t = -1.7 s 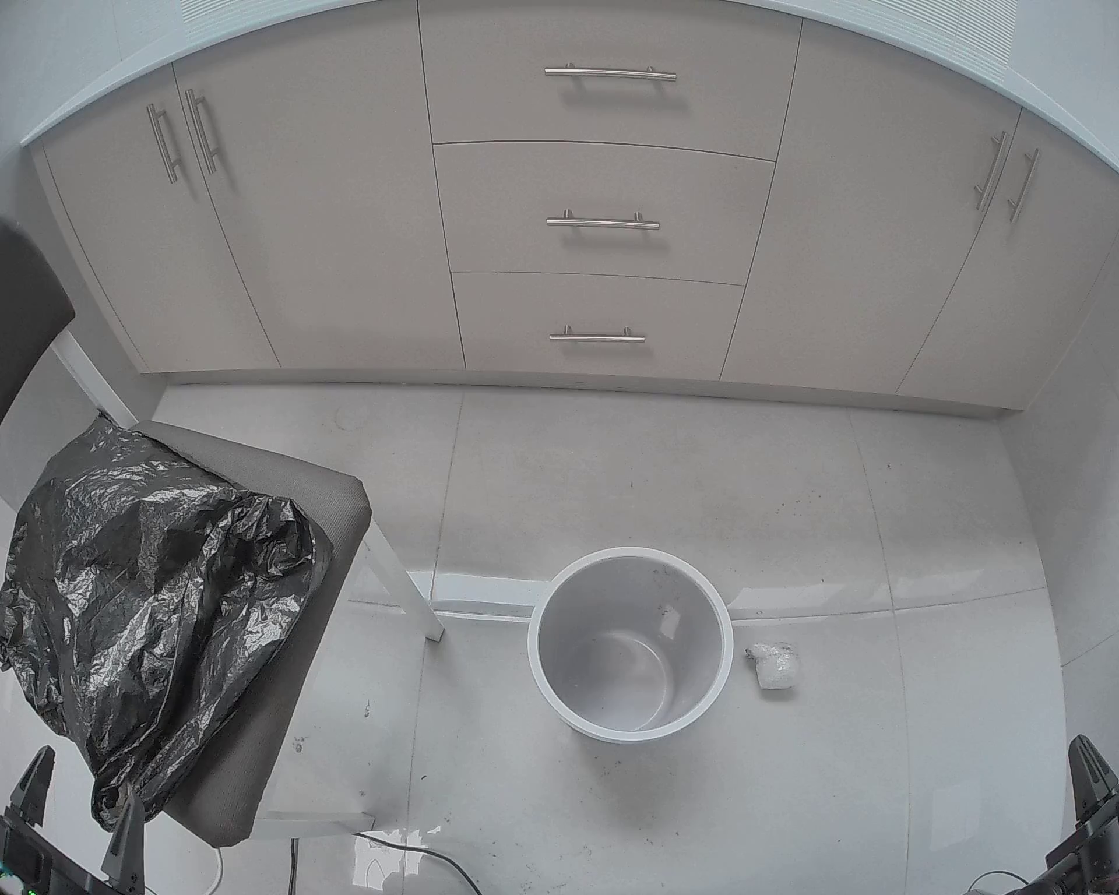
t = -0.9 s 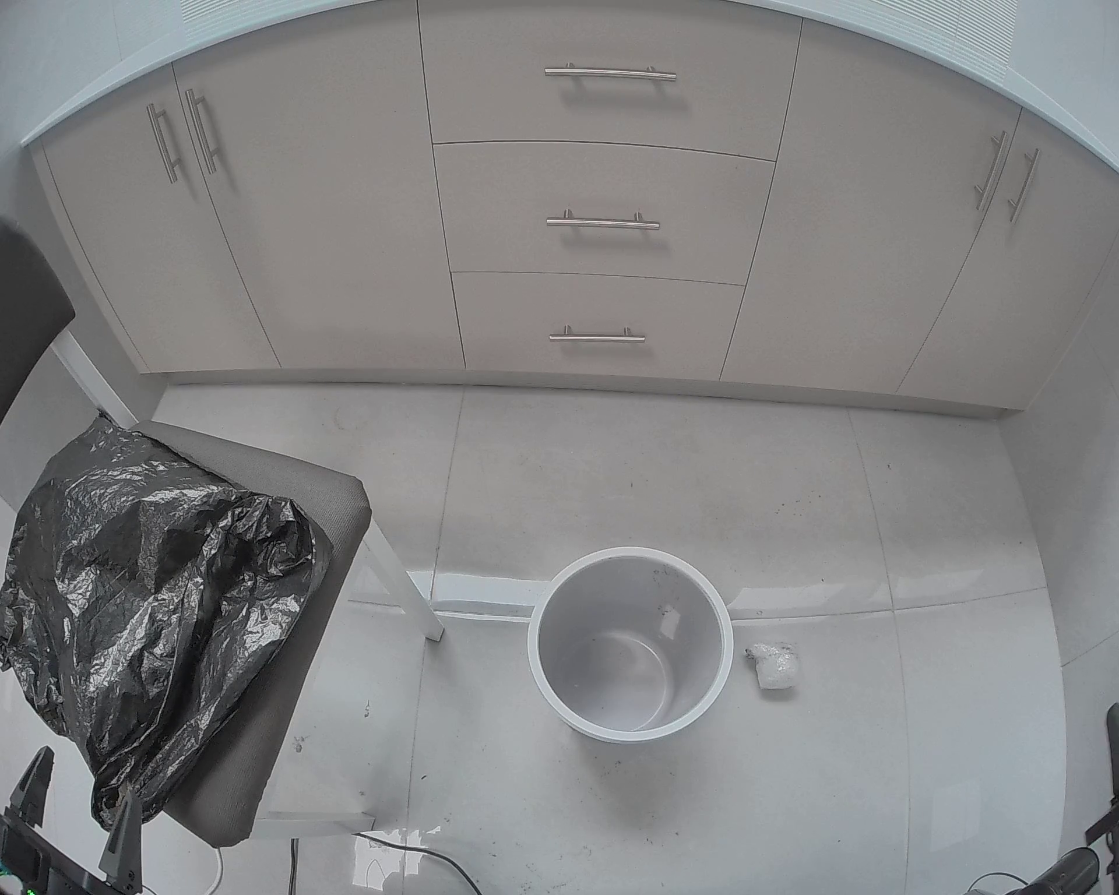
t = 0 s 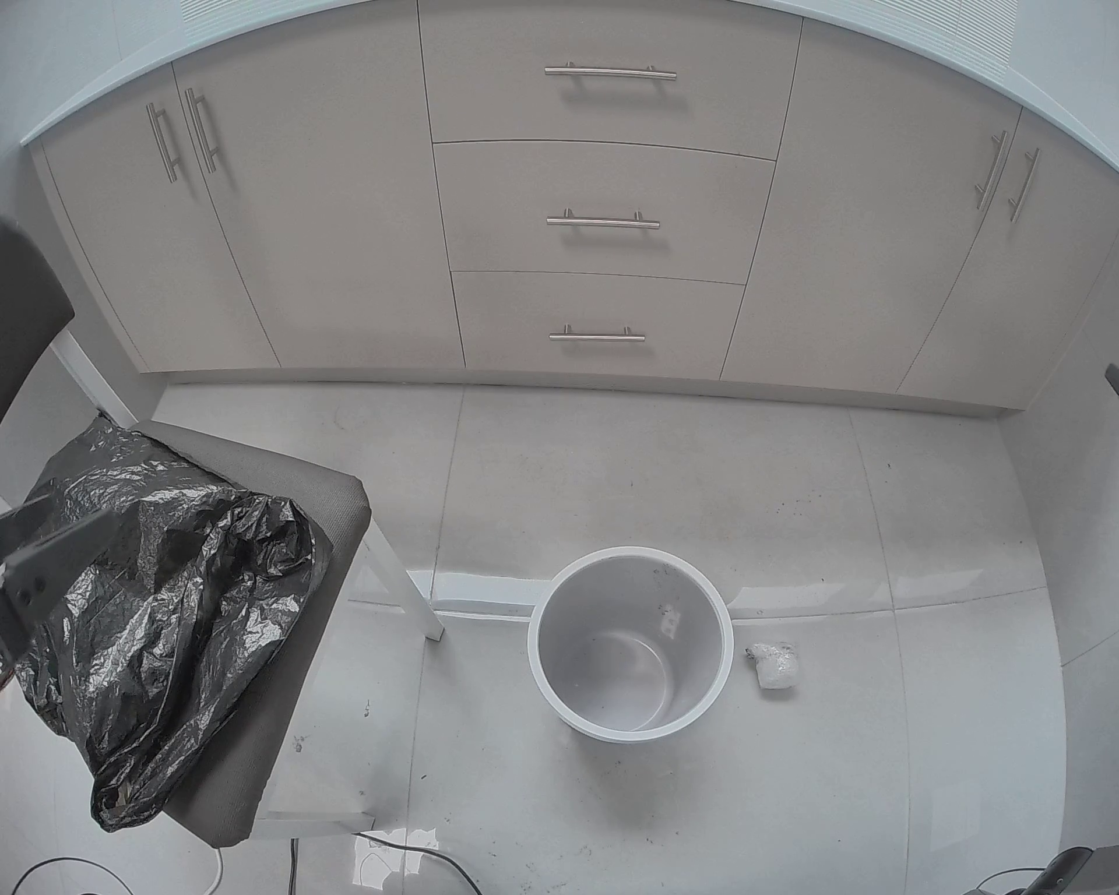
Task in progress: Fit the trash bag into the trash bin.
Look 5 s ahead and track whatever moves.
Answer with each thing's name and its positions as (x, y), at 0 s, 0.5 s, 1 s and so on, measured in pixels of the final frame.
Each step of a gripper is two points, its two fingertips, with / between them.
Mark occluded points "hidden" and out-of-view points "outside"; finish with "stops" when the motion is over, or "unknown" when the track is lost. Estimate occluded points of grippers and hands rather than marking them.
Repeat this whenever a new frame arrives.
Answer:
black plastic trash bag: (154, 603) (154, 603) (154, 603) (154, 603) (154, 603) (154, 602) (157, 602) (186, 596) (282, 538) (381, 476) (435, 459)
robot's left gripper: (50, 505)/(110, 518) (175, 494)/(245, 488) (180, 537)/(247, 531) (192, 541)/(259, 535) (203, 543)/(269, 538) (217, 538)/(275, 534) (240, 539)/(244, 539) (217, 480)/(220, 479) (237, 369)/(237, 367) (410, 275)/(414, 271) (480, 276)/(486, 272)
robot's right gripper: (1112, 368)/(1113, 370) (1061, 365)/(1062, 367) (1049, 374)/(1050, 375) (1043, 378)/(1044, 380) (1041, 379)/(1043, 381) (1040, 381)/(1042, 383) (1041, 381)/(1042, 383) (1037, 386)/(1039, 388) (959, 447)/(961, 448) (815, 509)/(818, 509) (674, 641)/(734, 620)

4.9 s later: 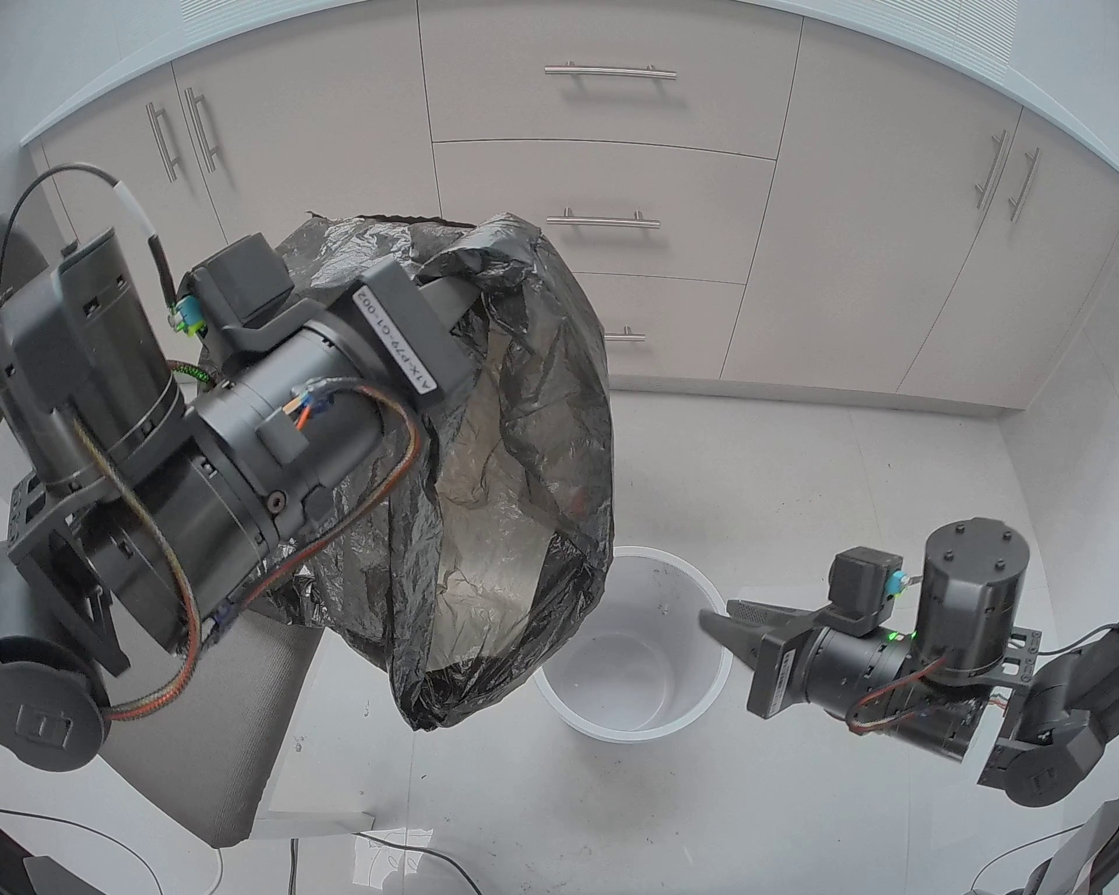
black plastic trash bag: (430, 458) (454, 462) (479, 466) (496, 468) (504, 468) (508, 468) (538, 452) (606, 447) (646, 482) (677, 525) (676, 556)
robot's left gripper: (469, 281)/(475, 277) (513, 251)/(519, 246) (535, 271)/(543, 266) (555, 291)/(563, 286) (565, 303)/(572, 298) (567, 310)/(575, 306) (569, 318)/(577, 314) (576, 365)/(582, 363) (603, 437)/(610, 435) (578, 463)/(583, 462) (579, 496)/(583, 494)
robot's right gripper: (709, 612)/(734, 604) (613, 667)/(703, 631) (595, 698)/(685, 661) (580, 723)/(670, 678) (544, 725)/(637, 668) (549, 685)/(622, 647) (625, 623)/(630, 621) (714, 576)/(718, 574) (785, 522)/(789, 520) (774, 568)/(778, 566) (732, 619)/(736, 616)

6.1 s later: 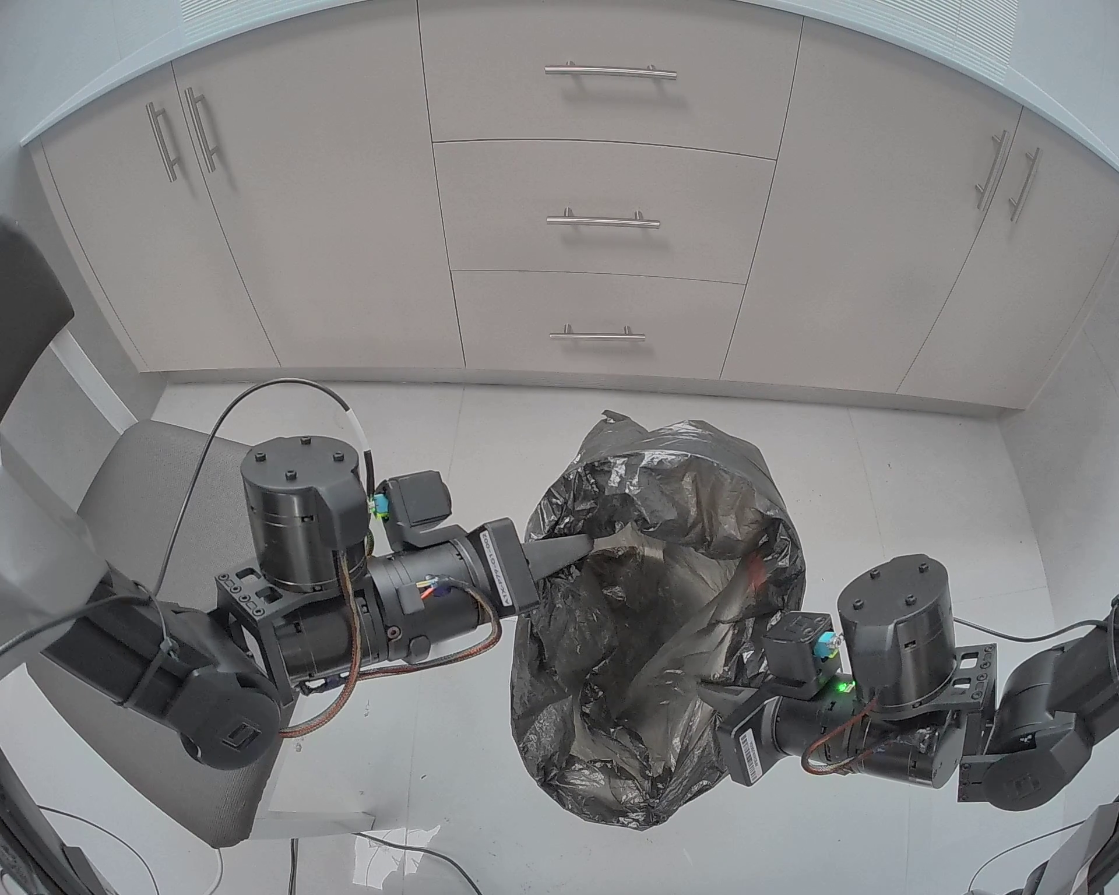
black plastic trash bag: (654, 617) (650, 616) (647, 616) (641, 620) (634, 628) stops
robot's left gripper: (583, 544)/(586, 542) (579, 551)/(583, 550) (579, 571)/(582, 569) (581, 587)/(584, 586) (581, 606)/(585, 605) (566, 636)/(569, 635) (561, 652)/(564, 651) (554, 679)/(557, 679) (557, 682)/(560, 681) (564, 686)/(568, 685) (570, 690)/(573, 690)
robot's right gripper: (705, 684)/(709, 680) (707, 671)/(711, 669) (706, 653)/(710, 651) (703, 684)/(707, 682) (709, 708)/(712, 705) (728, 719)/(731, 716) (749, 704)/(752, 702) (728, 734)/(786, 681) (720, 670)/(797, 611) (656, 411)/(757, 399) (607, 399)/(701, 395)

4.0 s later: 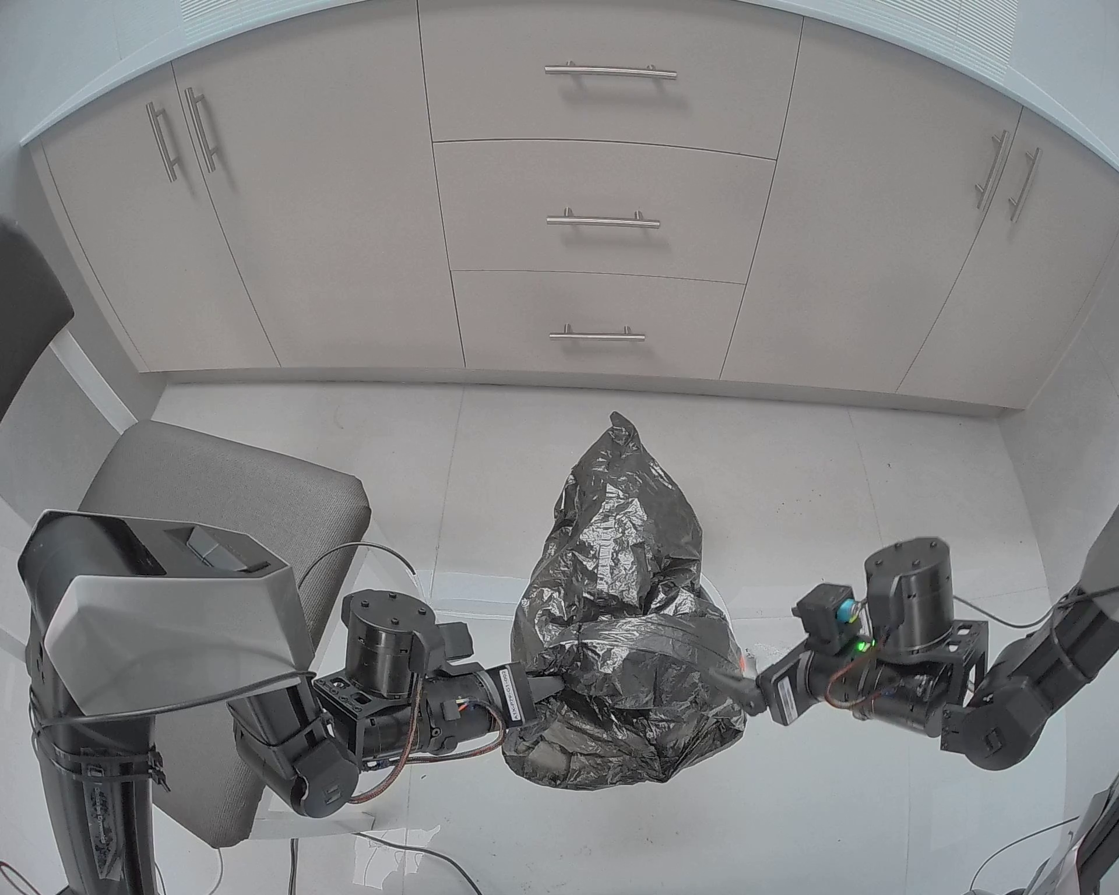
black plastic trash bag: (626, 629) (628, 629) (629, 629) (629, 629) (629, 632) (629, 646) (628, 660) (628, 669) stops
robot's right gripper: (720, 670)/(797, 611) (656, 411)/(757, 399) (607, 399)/(701, 395) (604, 434)/(691, 427) (598, 462)/(684, 452) (637, 471)/(642, 470) (633, 530)/(638, 529) (628, 597)/(633, 596) (637, 611)/(642, 610) (647, 651)/(654, 650) (610, 616)/(689, 618)

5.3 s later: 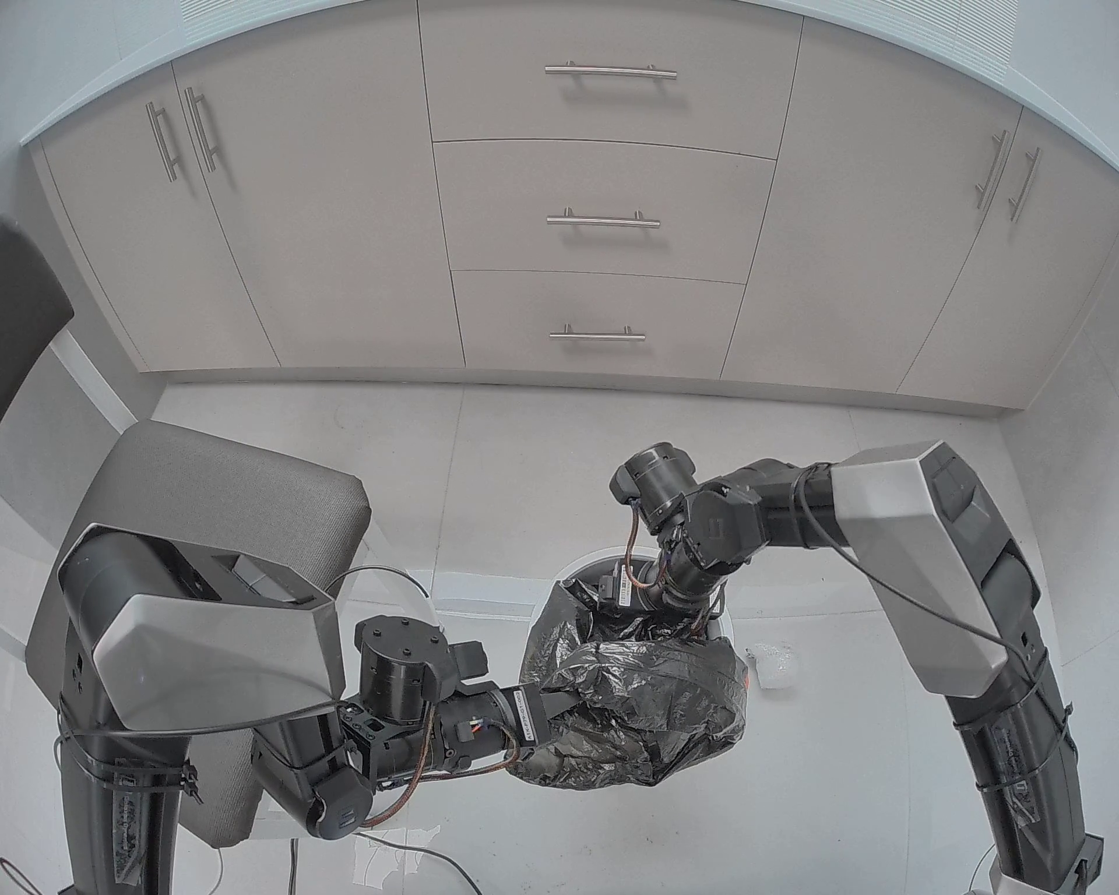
black plastic trash bag: (628, 677) (620, 678) (616, 677) (618, 674) (615, 662) (615, 662) (617, 662) (617, 664) (622, 662) (622, 655) (622, 650)
robot's left gripper: (573, 696)/(576, 695) (550, 664)/(554, 663) (535, 630)/(540, 630) (556, 596)/(560, 596) (549, 566)/(553, 565) (550, 568)/(553, 568) (549, 569)/(553, 569) (545, 577)/(549, 576) stops
robot's right gripper: (608, 605)/(690, 612) (655, 551)/(755, 560) (659, 558)/(755, 535) (644, 603)/(732, 569) (656, 641)/(739, 604) (649, 650)/(730, 616) (670, 644)/(748, 613) (677, 625)/(755, 598) (707, 612)/(711, 610) (711, 582)/(715, 581) (711, 558)/(715, 558)

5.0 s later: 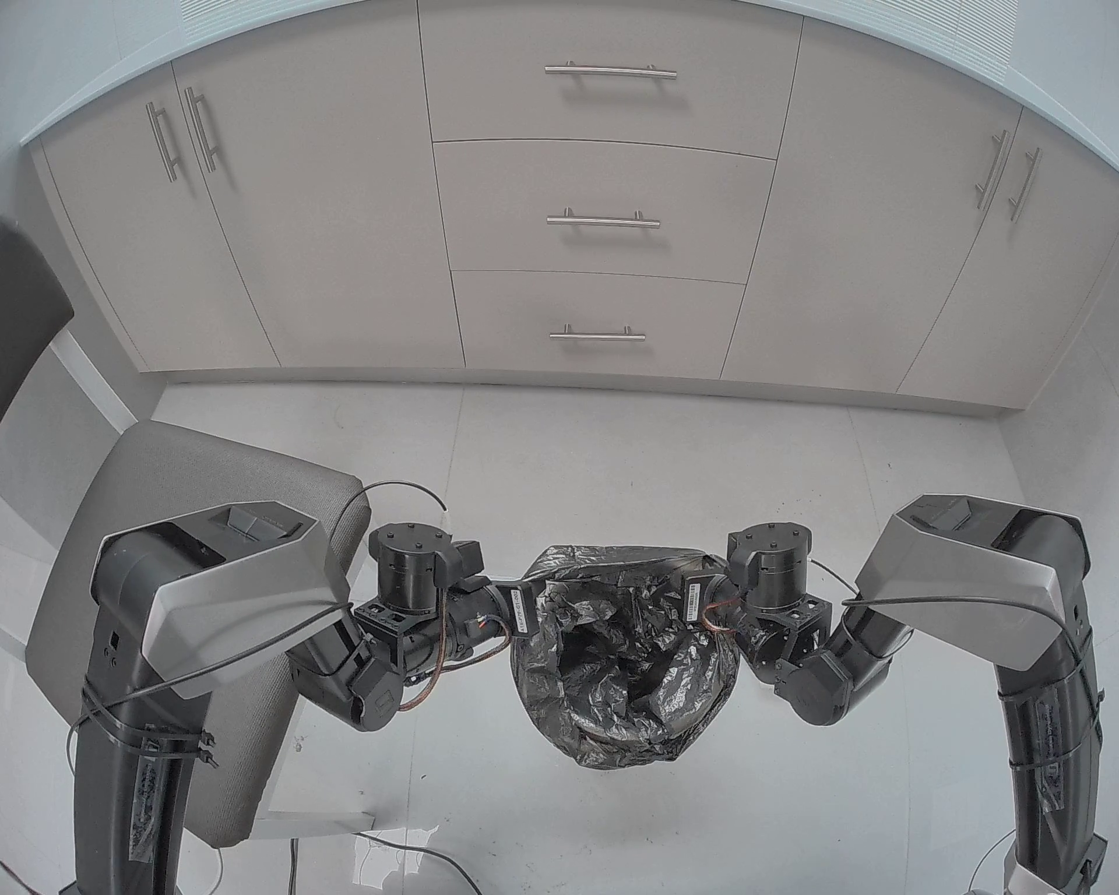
black plastic trash bag: (622, 650) (621, 643) (624, 633) (627, 629) (633, 627) (638, 627) (638, 631) stops
robot's left gripper: (539, 581)/(542, 581) (524, 576)/(528, 576) (519, 570)/(522, 570) (520, 584)/(523, 584) (496, 587)/(547, 587) (486, 587)/(554, 588) stops
robot's right gripper: (711, 558)/(715, 558) (710, 544)/(714, 544) (708, 535)/(712, 534) (704, 531)/(707, 530) (705, 514)/(708, 513) (710, 509)/(713, 509) (699, 524)/(714, 521) (660, 540)/(735, 525) (654, 517)/(729, 501) (648, 525)/(724, 511) (647, 536)/(721, 522)

